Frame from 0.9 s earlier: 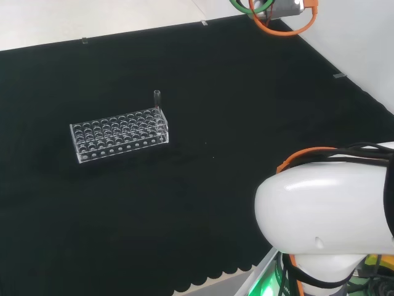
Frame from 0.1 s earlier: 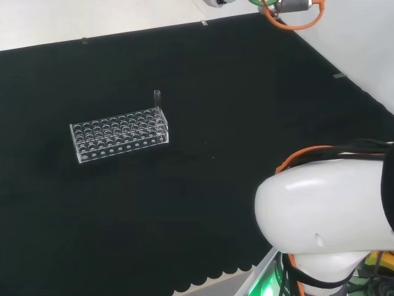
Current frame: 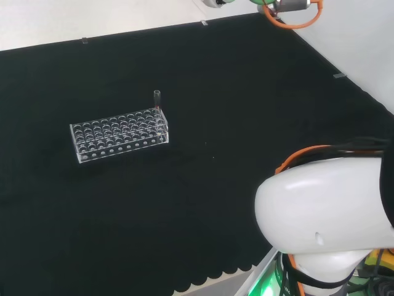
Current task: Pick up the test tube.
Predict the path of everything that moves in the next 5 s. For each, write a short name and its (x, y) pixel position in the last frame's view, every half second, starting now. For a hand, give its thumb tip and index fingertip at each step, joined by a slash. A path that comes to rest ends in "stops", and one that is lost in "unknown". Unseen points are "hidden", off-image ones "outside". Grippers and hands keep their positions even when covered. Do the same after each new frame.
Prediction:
white and black robot hand: outside (191, 14)/(186, 0) (176, 30)/(170, 4) (168, 51)/(161, 24) (162, 72)/(154, 47) (159, 91)/(150, 70) (160, 100)/(152, 83) (161, 103)/(154, 89) (159, 104)/(154, 92) stops

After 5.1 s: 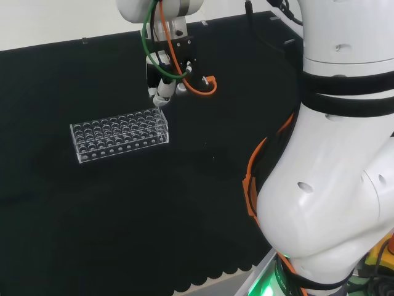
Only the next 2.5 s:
clear glass test tube: (158, 110) (157, 107) (157, 105) (157, 102) (156, 96) (157, 79)
white and black robot hand: (158, 102)/(153, 94) (158, 98)/(152, 90) (158, 93)/(152, 86) (158, 89)/(151, 81) (158, 83)/(151, 74) (158, 65)/(151, 56)

